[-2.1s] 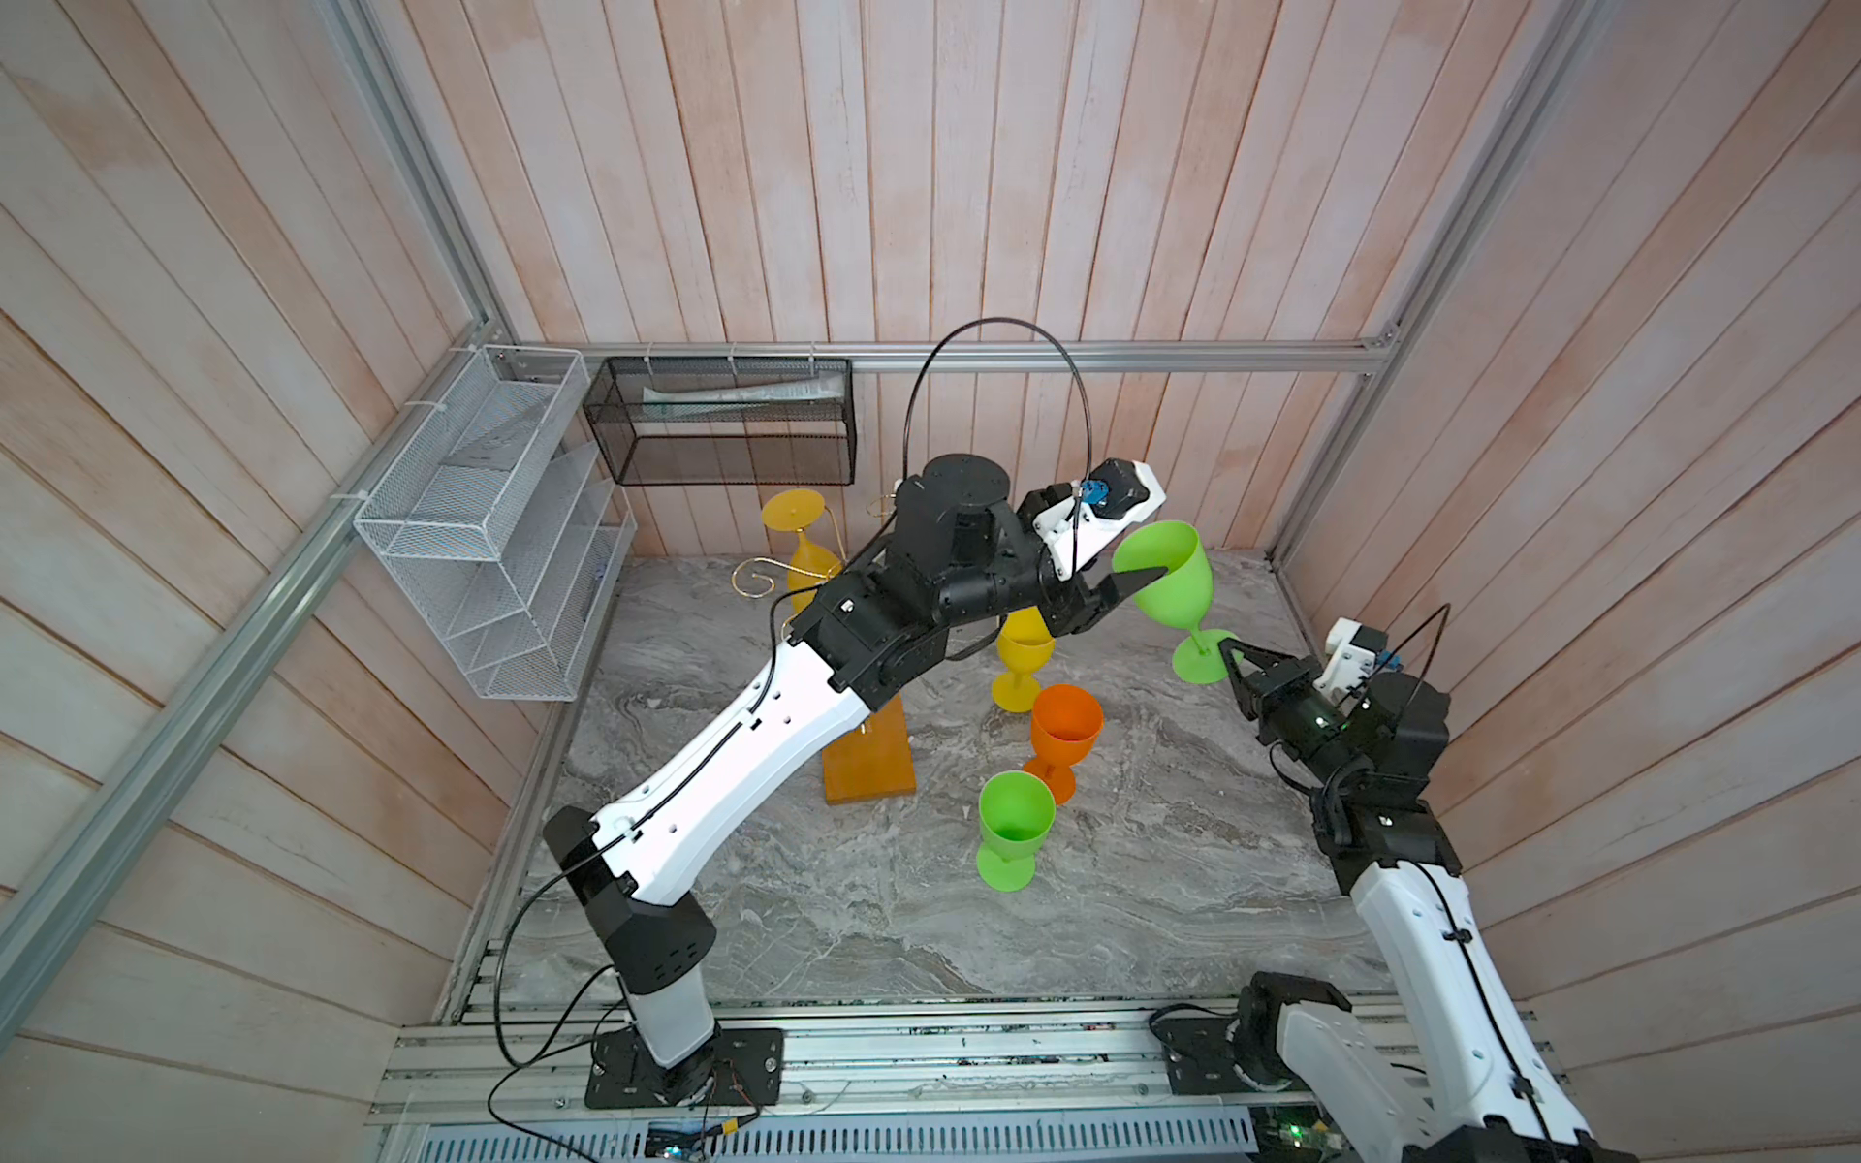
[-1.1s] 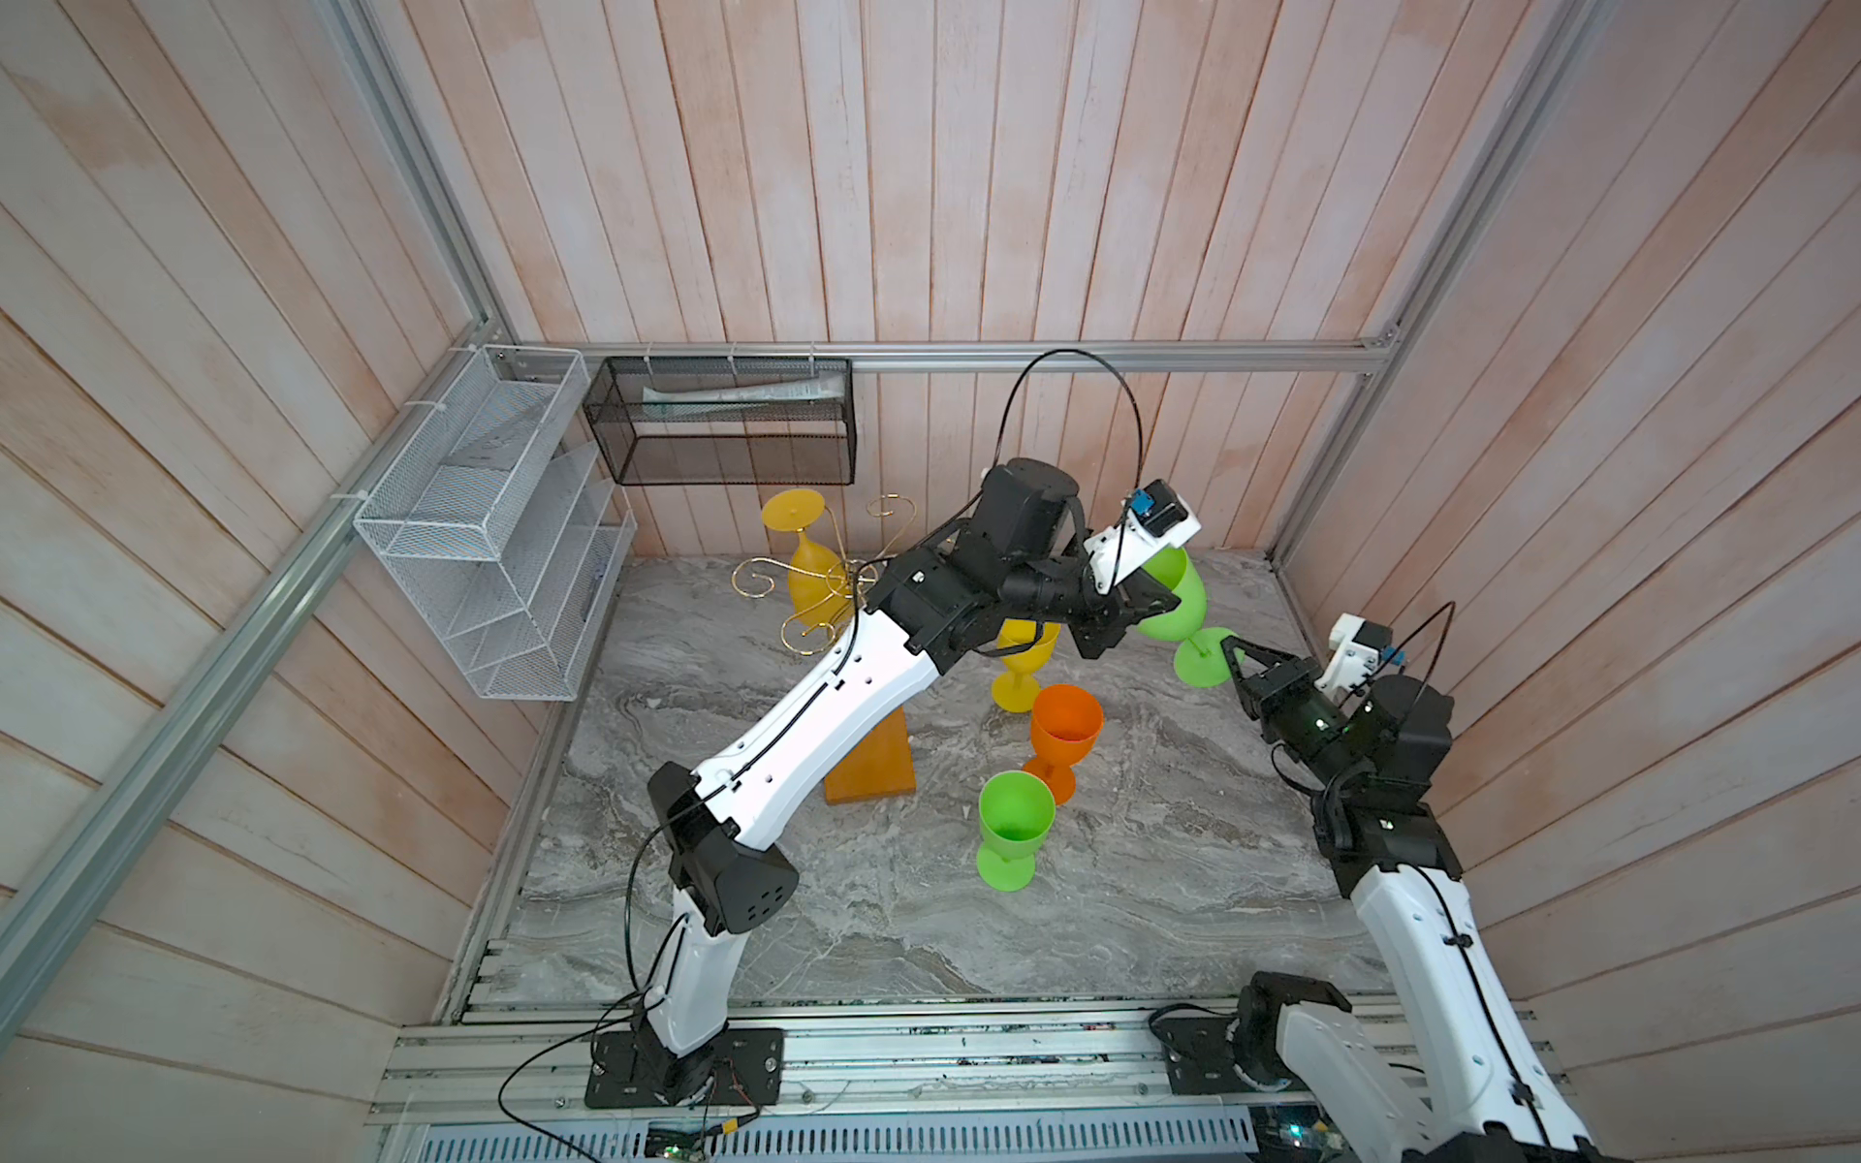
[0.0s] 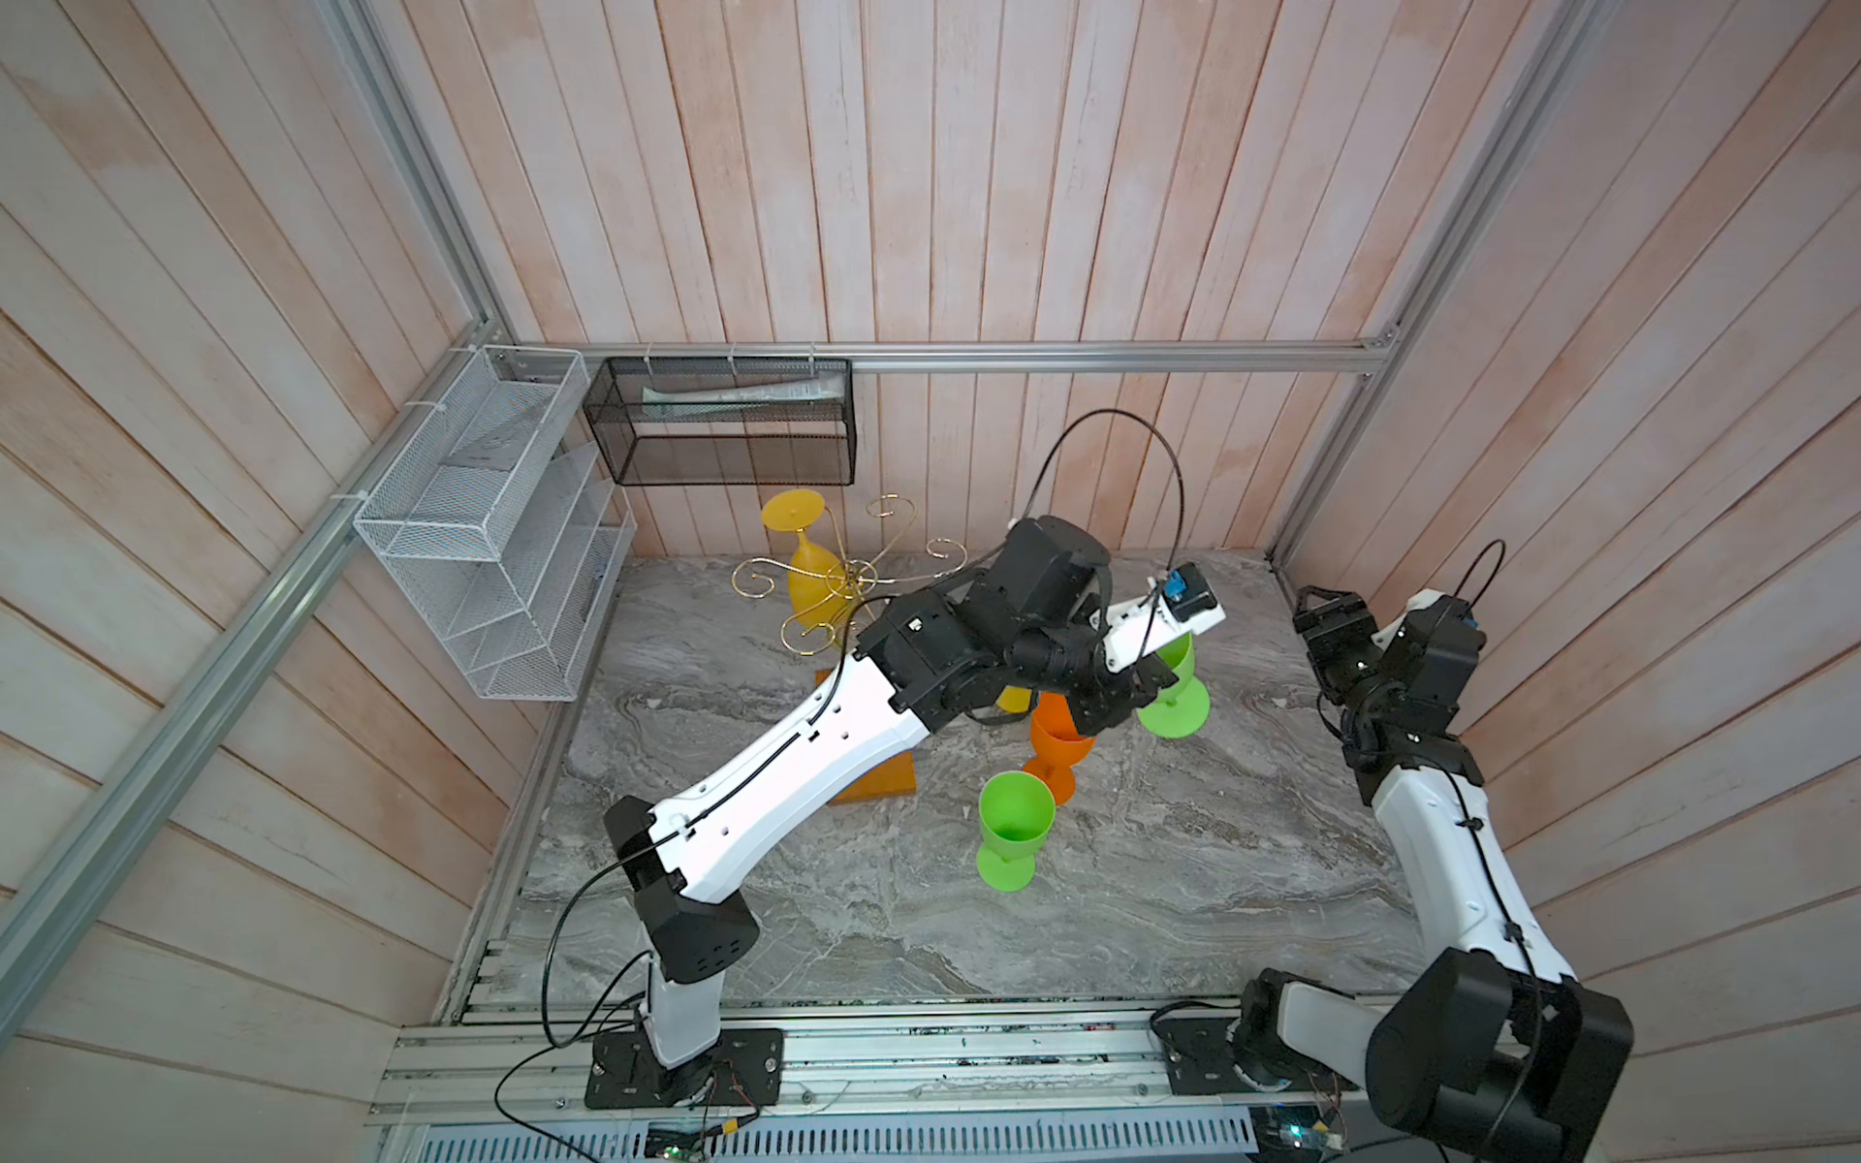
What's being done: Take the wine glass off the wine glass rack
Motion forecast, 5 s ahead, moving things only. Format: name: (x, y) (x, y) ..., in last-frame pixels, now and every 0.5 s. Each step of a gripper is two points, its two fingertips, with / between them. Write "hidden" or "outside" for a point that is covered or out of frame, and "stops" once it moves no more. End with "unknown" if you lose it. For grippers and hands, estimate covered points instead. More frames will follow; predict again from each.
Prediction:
green plastic wine glass: (1163, 666) (1132, 780) (1117, 811) (1108, 820) stops
robot's left gripper: (1171, 679)/(1171, 681) (1164, 809)/(1165, 810) (1147, 834)/(1147, 836) (1143, 831)/(1145, 835) (1126, 799)/(1152, 853) (1126, 742)/(1168, 825) (1105, 631)/(1166, 713) (1021, 493)/(1106, 559) (810, 451)/(904, 463) (732, 496)/(818, 486) (718, 501)/(803, 488)
robot's right gripper: (1304, 589)/(1322, 633) (1293, 577)/(1316, 616) (1227, 567)/(1259, 597) (1235, 564)/(1268, 593) (1237, 564)/(1270, 593) (1254, 556)/(1289, 585) (1270, 551)/(1306, 580) (1245, 547)/(1284, 572) (1139, 554)/(1188, 556) (979, 613)/(1028, 582) (906, 644)/(948, 604)

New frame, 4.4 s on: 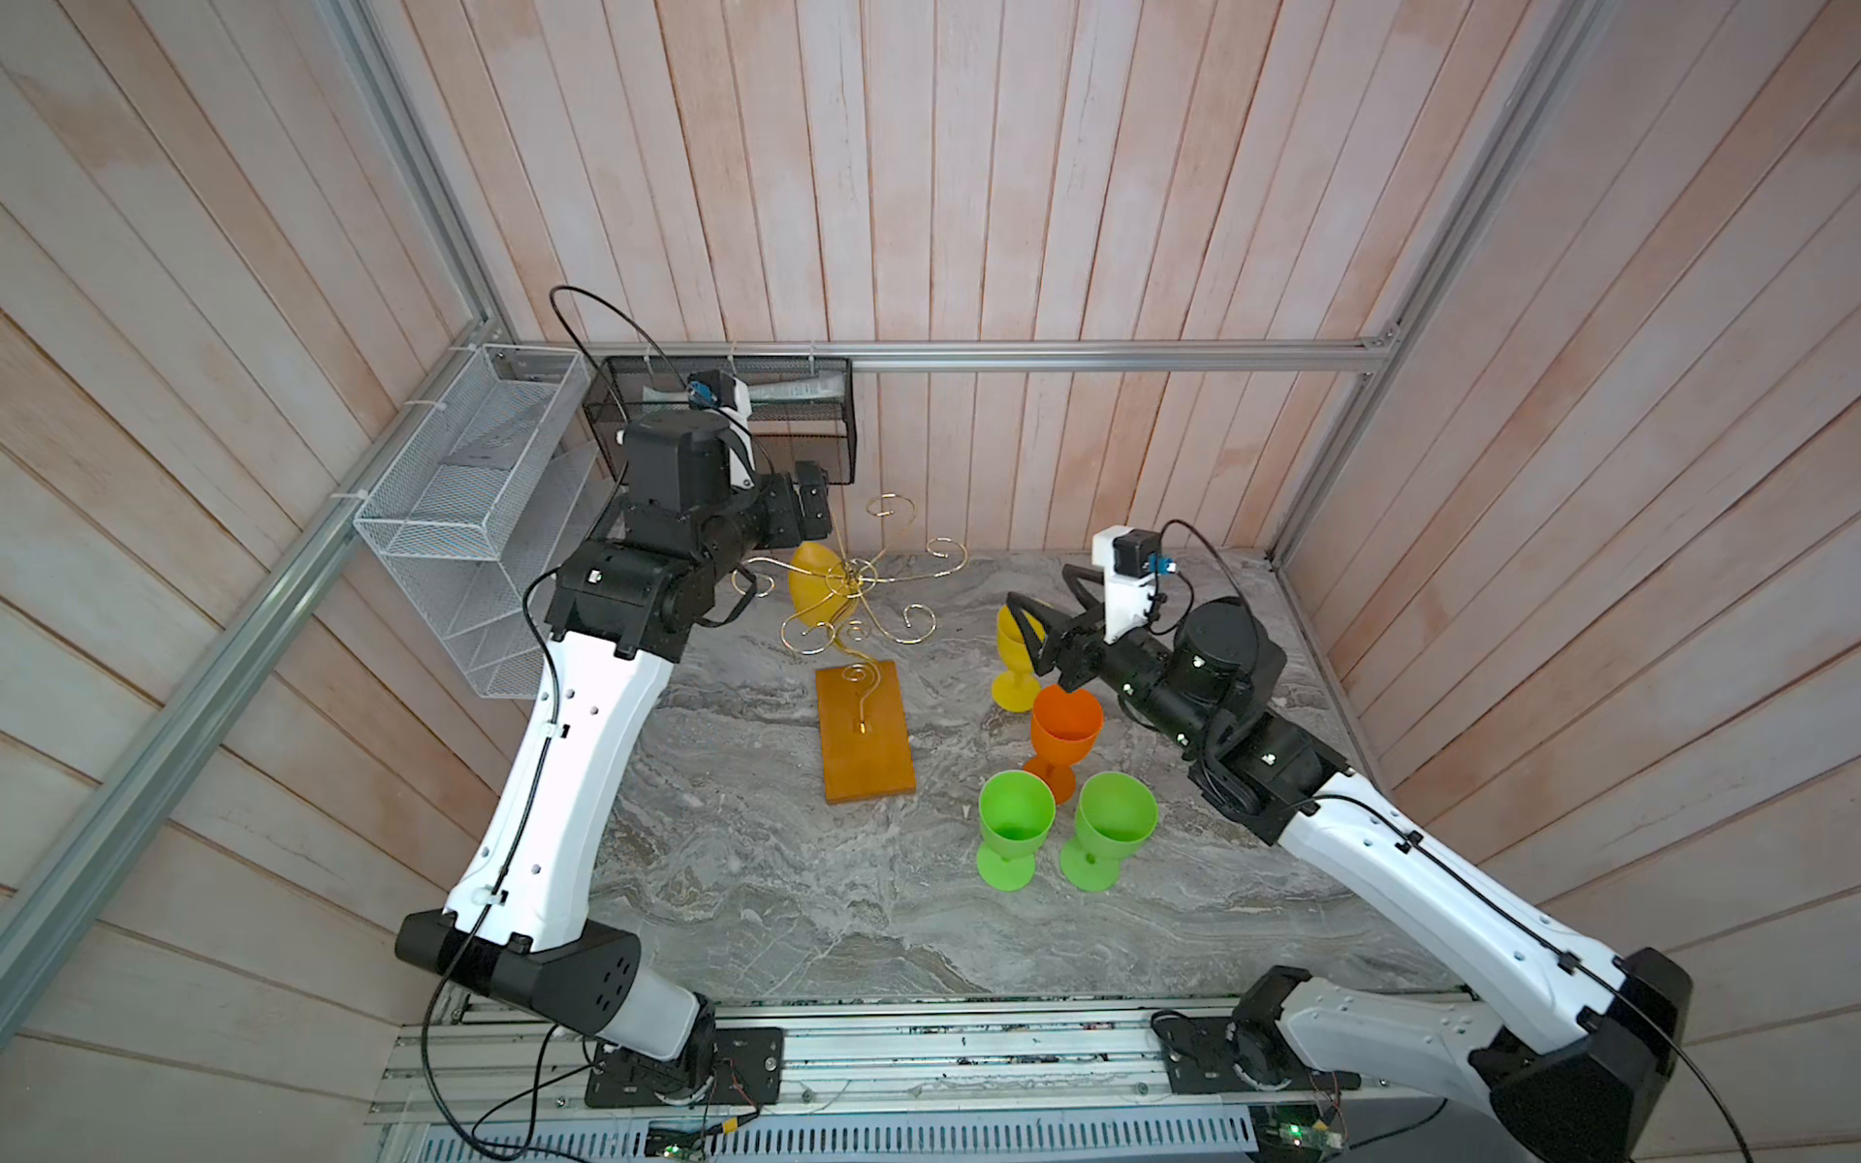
robot's left gripper: (737, 486)/(824, 478) (721, 500)/(806, 488) (719, 503)/(803, 490) (713, 504)/(797, 489) (712, 519)/(795, 503) (707, 541)/(778, 518) (721, 545)/(773, 512) (749, 532)/(781, 497) (752, 543)/(777, 505) (769, 534)/(781, 507) (776, 526)/(781, 513)
robot's right gripper: (1008, 597)/(1059, 573) (915, 642)/(957, 602) (900, 648)/(936, 611) (931, 612)/(963, 586) (942, 588)/(973, 568) (948, 587)/(979, 568) (958, 595)/(988, 575) stops

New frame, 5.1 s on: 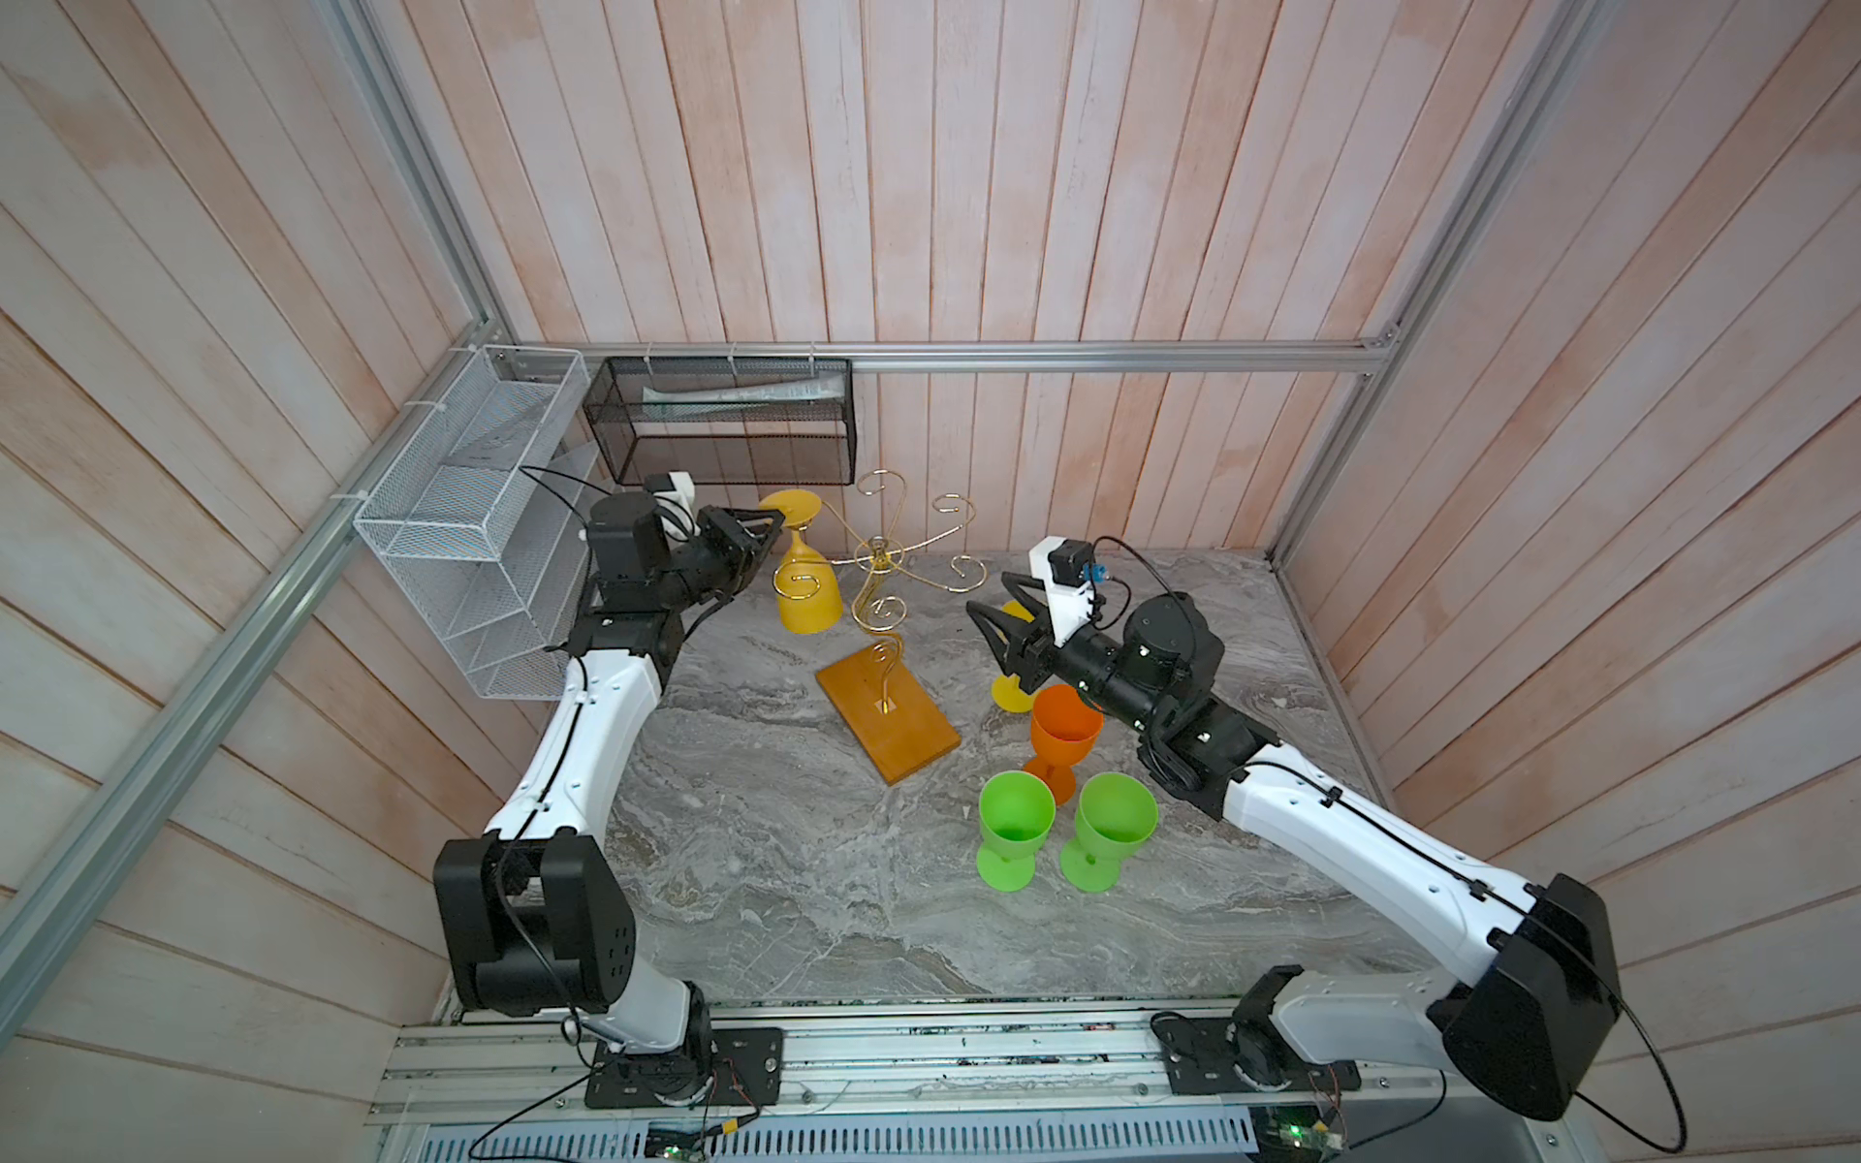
amber-yellow plastic wine glass: (803, 567) (794, 535) (791, 529) (794, 529) (814, 520) (814, 538) (776, 550) (744, 541) (753, 494) (837, 440) (965, 419)
robot's left gripper: (777, 525)/(781, 514) (778, 519)/(778, 518) (774, 513)/(774, 512) (775, 508)/(775, 507) (798, 506)/(798, 505) (789, 524)/(789, 523) (753, 542)/(754, 541) (725, 535)/(725, 534) (724, 505)/(725, 504) (825, 468)/(827, 468) (974, 488)/(975, 489)
robot's right gripper: (968, 605)/(999, 579) (968, 605)/(999, 580) (968, 605)/(999, 580) (968, 605)/(999, 580) (968, 606)/(999, 581) (968, 608)/(999, 583) (968, 609)/(999, 584) (971, 605)/(1003, 582) (985, 604)/(1018, 584) (1063, 569)/(1095, 564) (1137, 565)/(1156, 577)

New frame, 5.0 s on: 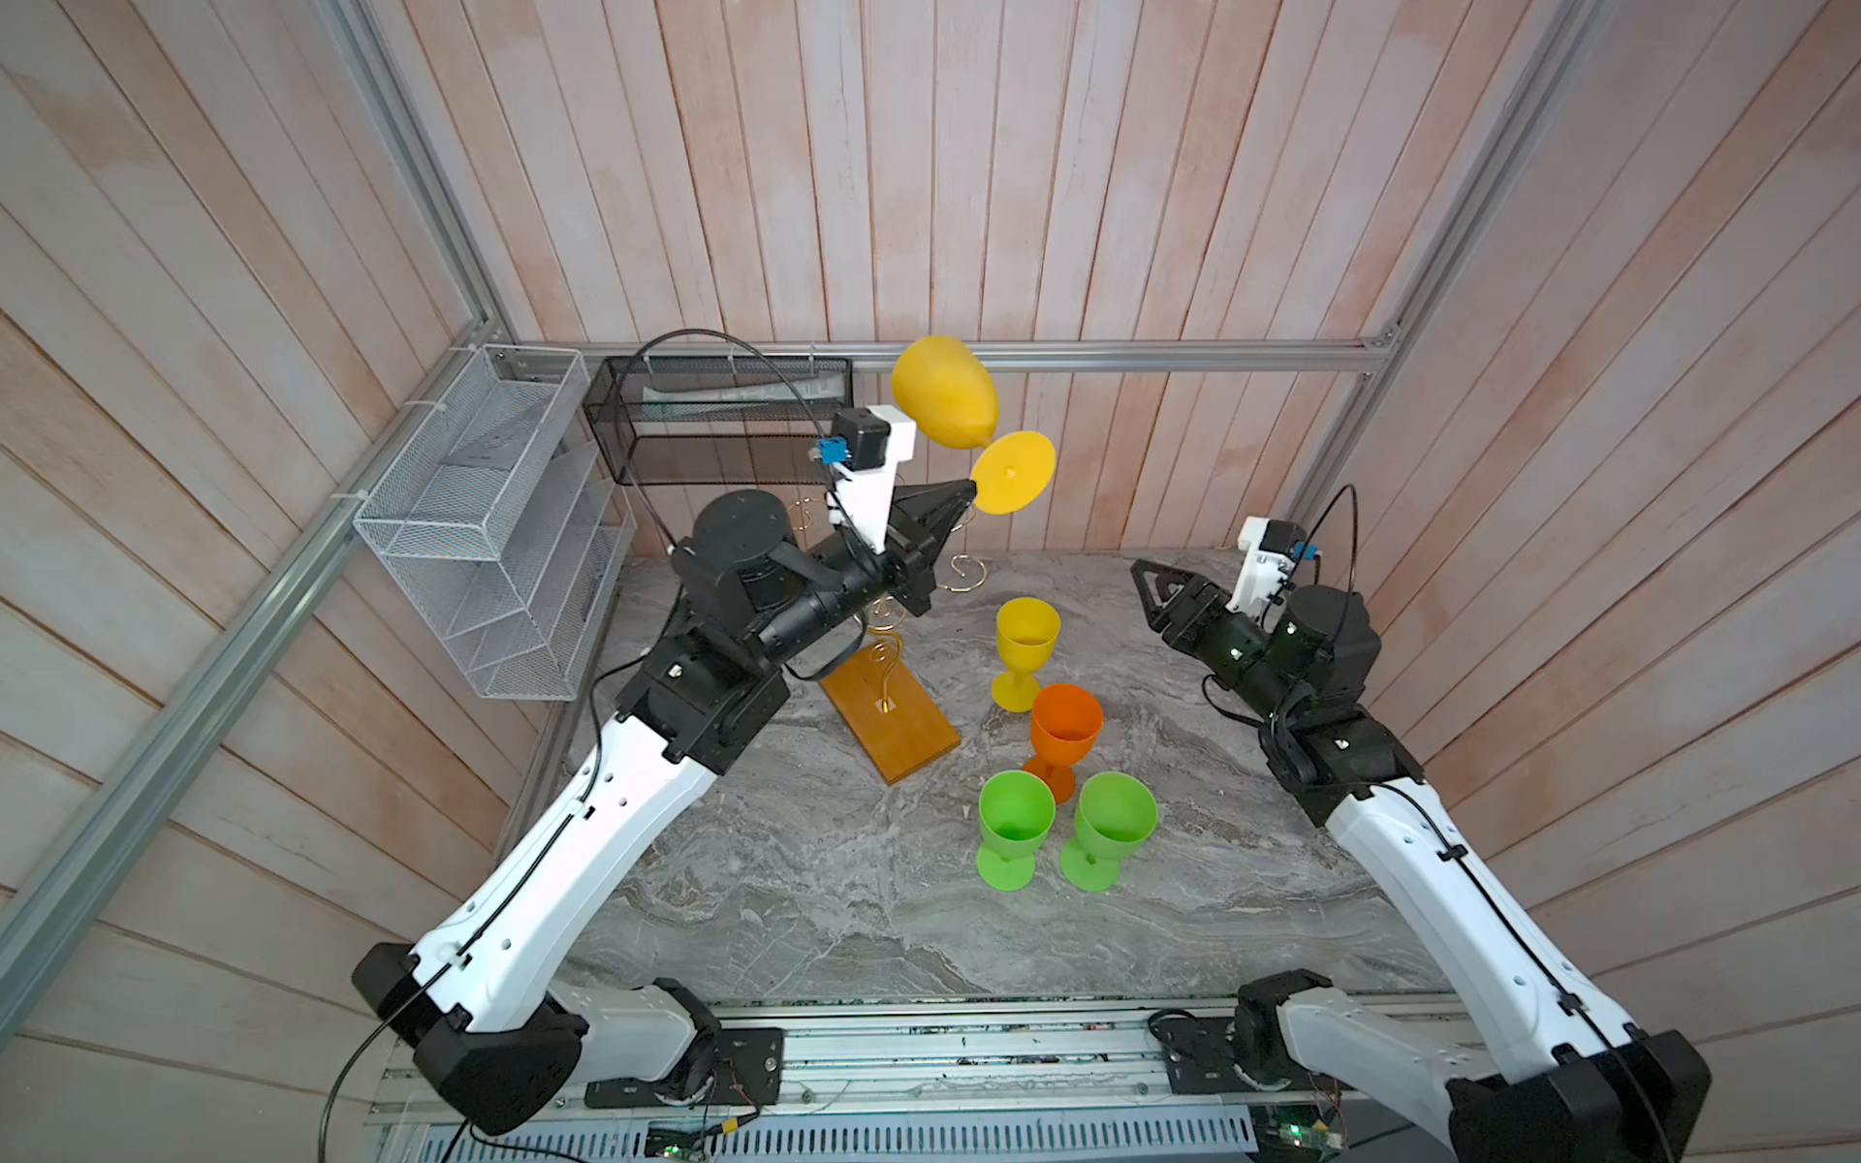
amber-yellow plastic wine glass: (965, 419) (1011, 443) (1074, 483) (1098, 494) (1112, 497) (1125, 501) (1129, 510) (1109, 526) (1103, 526) (1121, 530) (1126, 540)
robot's left gripper: (974, 488)/(976, 489) (1036, 543)/(1038, 545) (1080, 571)/(1081, 573) (1101, 591)/(1102, 592) (1105, 591)/(1106, 592) (1112, 599)/(1112, 600) (1117, 602)/(1117, 603) (1120, 606)/(1125, 633) (1106, 583)/(1126, 636) (1092, 528)/(1124, 582) (1096, 501)/(1119, 540)
robot's right gripper: (1137, 565)/(1156, 577) (1175, 568)/(1183, 590) (1186, 572)/(1188, 598) (1187, 569)/(1187, 595) (1178, 573)/(1177, 597) (1170, 573)/(1169, 594) (1157, 580)/(1156, 591) (1152, 579)/(1152, 580) (1166, 571)/(1166, 572) (1189, 587)/(1189, 588) (1199, 582)/(1199, 583)

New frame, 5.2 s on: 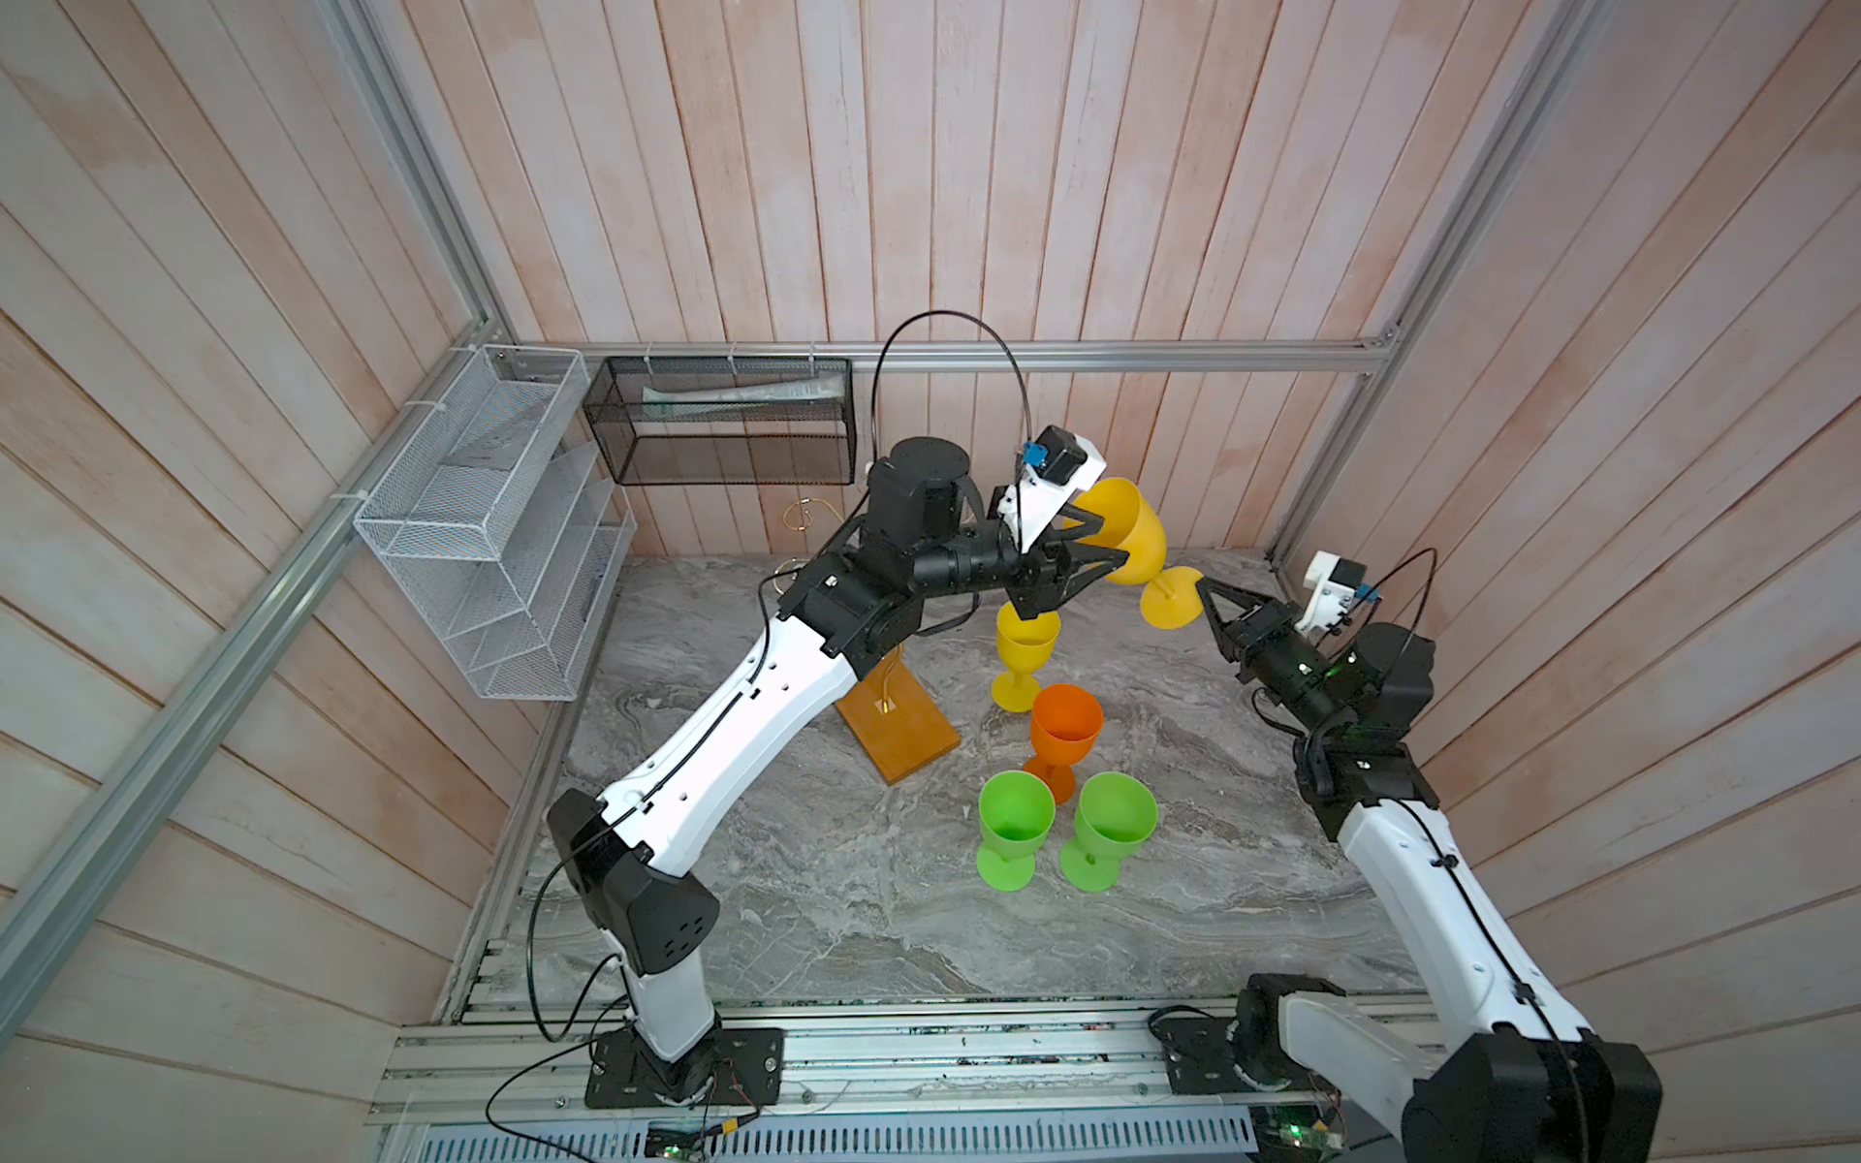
amber-yellow plastic wine glass: (1128, 544) (1128, 545) (1125, 552) (1042, 580) (938, 671) (891, 745) (902, 785) (921, 812) stops
robot's left gripper: (1103, 523)/(1125, 557) (1129, 550)/(1129, 551) (1141, 557)/(1142, 559) (1043, 588)/(1044, 589) (938, 713)/(939, 715) (899, 753)/(900, 754) (923, 797)/(924, 798) (943, 809)/(944, 810) (961, 822)/(962, 823) (933, 802)/(980, 838) (894, 752)/(967, 807)
robot's right gripper: (1202, 581)/(1202, 582) (1204, 580)/(1204, 580) (1202, 572)/(1205, 587) (1202, 573)/(1215, 597) (1197, 578)/(1217, 604) (1185, 580)/(1206, 606) (1185, 581)/(1207, 608) (1179, 582)/(1202, 608) (1181, 586)/(1206, 612) (1184, 587)/(1212, 612) (1197, 587)/(1234, 610)

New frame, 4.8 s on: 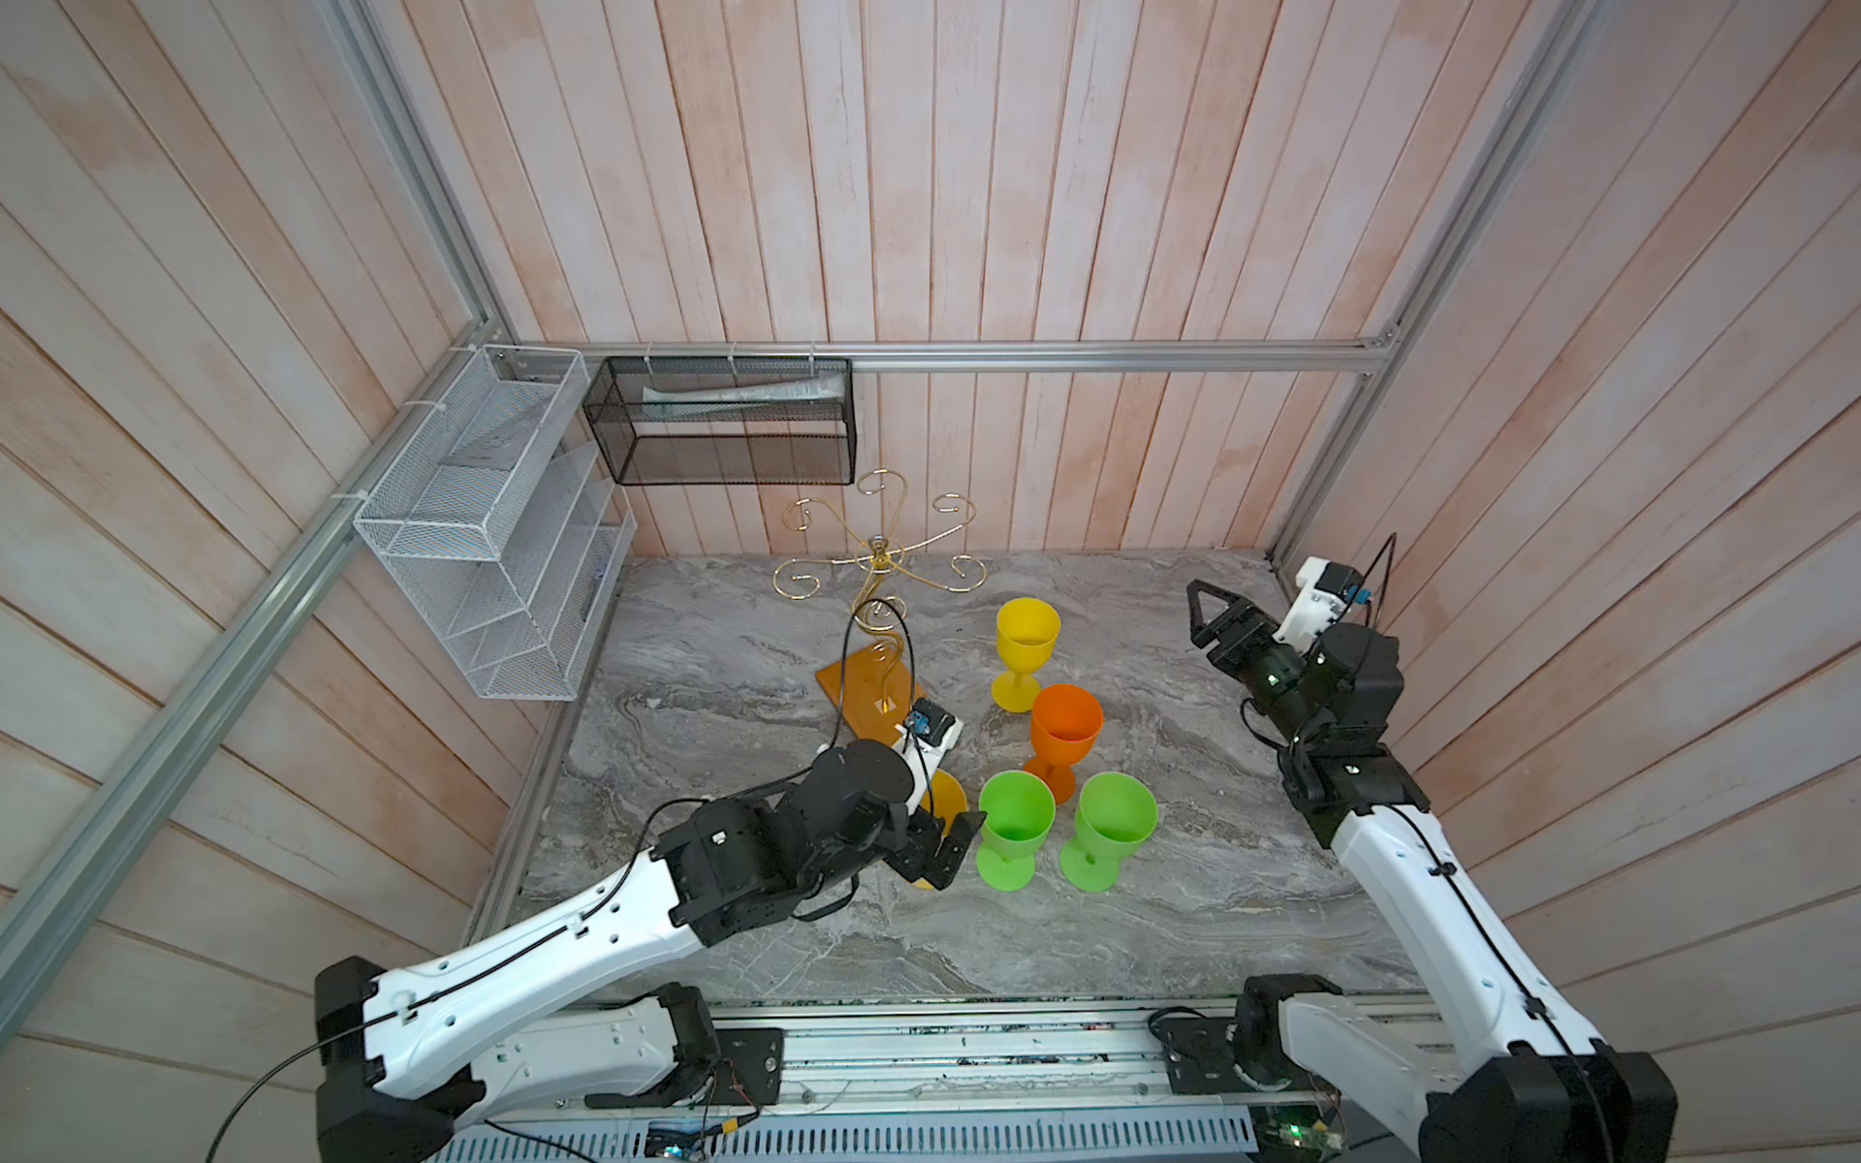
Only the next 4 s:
robot's left gripper: (909, 764)/(981, 817) (844, 744)/(917, 800) (706, 724)/(796, 713) (658, 752)/(729, 715) (646, 733)/(718, 702) (663, 726)/(733, 704) (668, 717)/(738, 705) stops
robot's right gripper: (1194, 585)/(1227, 608) (1207, 609)/(1253, 632) (1211, 647)/(1263, 671) (1221, 689)/(1273, 713) (1222, 703)/(1278, 723) (1217, 707)/(1275, 722) (1211, 704)/(1268, 716) stops

